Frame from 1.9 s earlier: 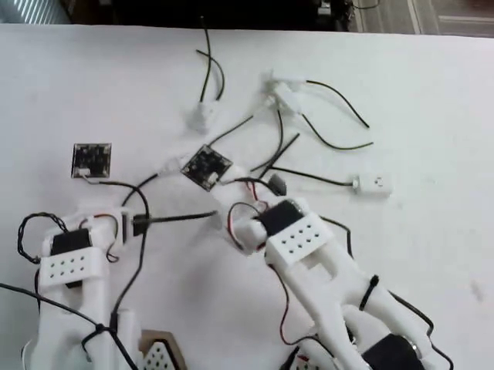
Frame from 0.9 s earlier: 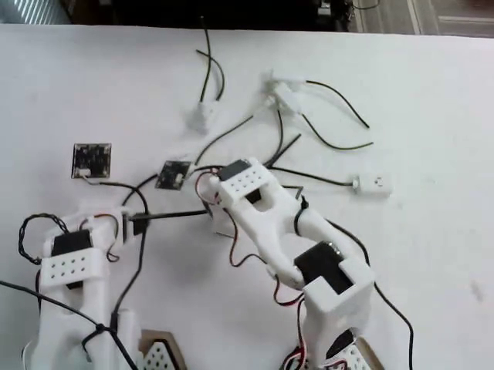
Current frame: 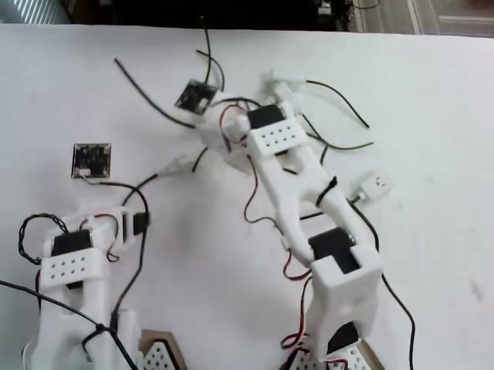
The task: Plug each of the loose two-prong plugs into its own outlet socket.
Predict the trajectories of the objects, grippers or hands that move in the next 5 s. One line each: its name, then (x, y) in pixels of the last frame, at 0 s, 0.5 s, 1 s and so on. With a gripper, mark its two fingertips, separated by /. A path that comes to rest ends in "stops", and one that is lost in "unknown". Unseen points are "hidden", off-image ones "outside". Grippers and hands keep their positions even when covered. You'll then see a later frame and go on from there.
white plug with straight black cord: (205, 129) (242, 96) (224, 109) stops
white outlet socket with black cord: (231, 140) (265, 106) (250, 108) stops
white plug with curved black cord: (171, 166) (171, 166) (171, 166) (171, 166) (171, 166) (164, 171) (159, 178) (164, 182) (190, 165) (241, 180) (261, 215)
left gripper: (151, 223)/(151, 214) (151, 223)/(151, 214) (151, 223)/(151, 214) (151, 223)/(151, 214) (127, 220)/(125, 212) (117, 218)/(114, 210) stops
right gripper: (223, 149)/(239, 131) (255, 116)/(271, 98) (283, 103)/(303, 89) (306, 121)/(325, 107) (221, 172)/(243, 156) (169, 187)/(189, 168) (161, 189)/(175, 172) (165, 189)/(173, 176) (192, 173)/(199, 160) (243, 189)/(250, 176) (263, 224)/(270, 212)

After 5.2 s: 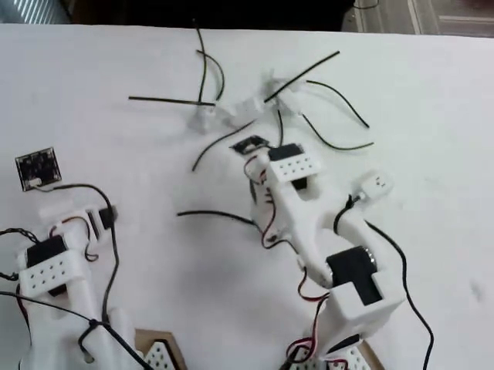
white plug with curved black cord: (265, 230) (255, 227) (252, 225) (256, 224) (257, 222) (258, 222) (256, 223) (257, 222) (258, 220) (259, 218) (270, 209)
left gripper: (117, 214)/(114, 207) (117, 214)/(114, 207) (117, 214)/(114, 207) (117, 214)/(114, 207) (117, 214)/(114, 207) (117, 214)/(114, 207) (117, 214)/(114, 207) (117, 214)/(114, 207) (117, 214)/(114, 207) (117, 214)/(114, 207) (130, 212)/(127, 204)
right gripper: (268, 240)/(275, 227) (268, 251)/(276, 240) (264, 250)/(272, 239) (267, 250)/(275, 239) (269, 252)/(277, 242) (272, 257)/(280, 246) (271, 263)/(279, 252) (272, 263)/(280, 252) (274, 262)/(282, 251) (276, 260)/(284, 249) (274, 233)/(284, 227)

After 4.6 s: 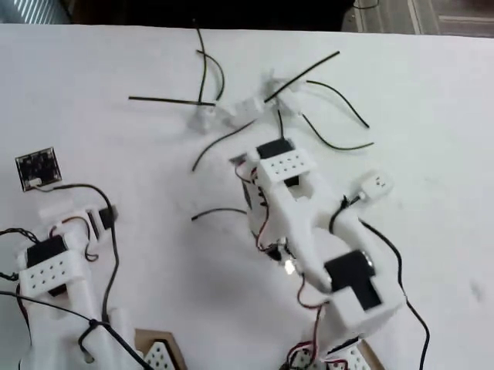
white plug with curved black cord: (259, 218) (273, 207) (263, 204) (252, 209) (250, 217) (273, 211) (328, 193) (395, 179) (408, 176) (408, 176) (404, 175)
white outlet socket with black cord: (373, 187) (373, 187) (373, 187) (373, 187) (373, 187) (373, 187) (373, 187) (373, 187) (373, 187) (336, 191) (295, 196)
left gripper: (117, 214)/(114, 207) (133, 211)/(131, 203) (173, 182)/(171, 175) (213, 178)/(211, 172) (243, 202)/(241, 196) (247, 205)/(246, 198) (252, 204)/(253, 198) (292, 233)/(294, 224) (302, 219)/(306, 201) (275, 209)/(277, 198) (251, 210)/(251, 204)
right gripper: (276, 260)/(284, 249) (274, 227)/(284, 221) (257, 211)/(270, 207) (245, 213)/(260, 208) (242, 217)/(258, 212) (260, 208)/(278, 205) (317, 186)/(333, 189) (386, 170)/(400, 181) (400, 167)/(413, 180) (400, 167)/(413, 180) (396, 166)/(409, 179)

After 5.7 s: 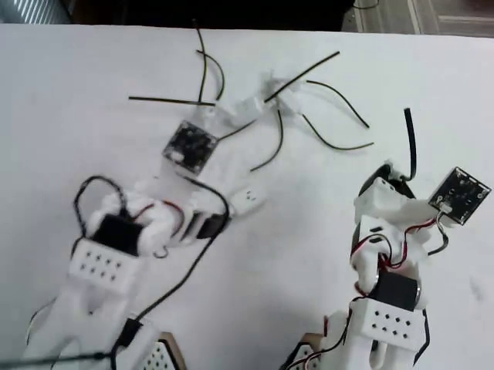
white plug with curved black cord: (395, 173) (394, 173) (393, 174) (392, 174) (392, 174) (392, 174) (389, 173) (384, 172) (379, 171) (369, 171) (339, 172)
white outlet socket with black cord: (245, 201) (240, 199) (236, 197) (226, 184) (221, 174) (222, 173) (214, 176) (201, 183) (206, 195) (217, 213) (219, 219)
left gripper: (228, 221)/(227, 215) (237, 215)/(231, 206) (246, 208)/(236, 197) (232, 187)/(220, 177) (219, 173)/(208, 164) (222, 177)/(208, 164) (223, 184)/(206, 167) (219, 191)/(203, 175) (221, 207)/(208, 192) (230, 221)/(224, 212) (187, 213)/(186, 205)
right gripper: (387, 164)/(400, 177) (386, 165)/(399, 177) (385, 166)/(398, 178) (384, 166)/(397, 179) (384, 166)/(397, 179) (384, 166)/(397, 179) (380, 166)/(394, 178) (375, 164)/(389, 177) (370, 163)/(385, 175) (360, 164)/(375, 174) (330, 165)/(345, 172)

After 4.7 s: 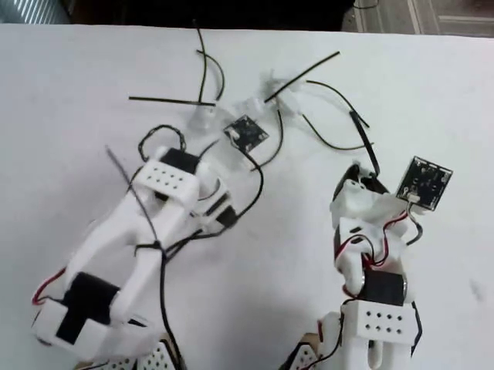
white plug with curved black cord: (365, 171) (321, 172) (229, 190) (231, 193) (232, 197) (234, 200) (235, 207) (232, 202) (247, 145) (257, 126) (259, 125)
white outlet socket with black cord: (218, 220) (219, 219) (219, 219) (219, 219) (219, 219) (219, 219) (221, 225) (220, 221) (235, 167) (247, 145) (249, 143)
left gripper: (233, 225)/(232, 217) (157, 204)/(156, 197) (133, 229)/(132, 221) (133, 230)/(133, 222) (134, 230)/(133, 223) (134, 231)/(134, 224) (134, 231)/(134, 224) (134, 231)/(134, 224) (134, 231)/(134, 224) (135, 230)/(134, 222) (130, 231)/(129, 223)
right gripper: (356, 164)/(371, 173) (313, 165)/(328, 171) (218, 189)/(235, 183) (222, 194)/(237, 188) (225, 199)/(239, 192) (228, 203)/(241, 197) (230, 211)/(243, 203) (228, 207)/(240, 199) (241, 152)/(254, 144) (251, 133)/(265, 125) (267, 142)/(285, 135)

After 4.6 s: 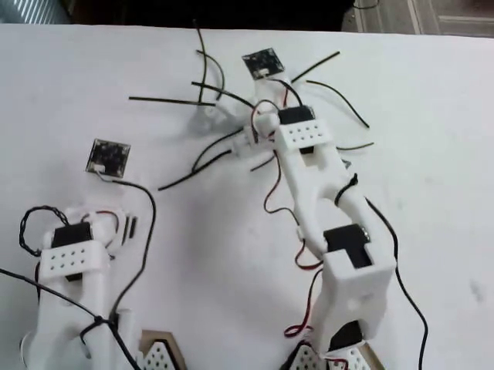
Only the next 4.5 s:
left gripper: (135, 230)/(134, 222) (128, 231)/(128, 223) (112, 230)/(108, 224) (96, 230)/(89, 226) (98, 233)/(91, 229) (111, 239)/(104, 236) (113, 249)/(106, 246) stops
right gripper: (252, 132)/(266, 124) (271, 144)/(290, 137) (291, 185)/(309, 180) (305, 228)/(318, 224) (310, 242)/(320, 239) (313, 250)/(323, 248) (313, 257)/(323, 255) stops

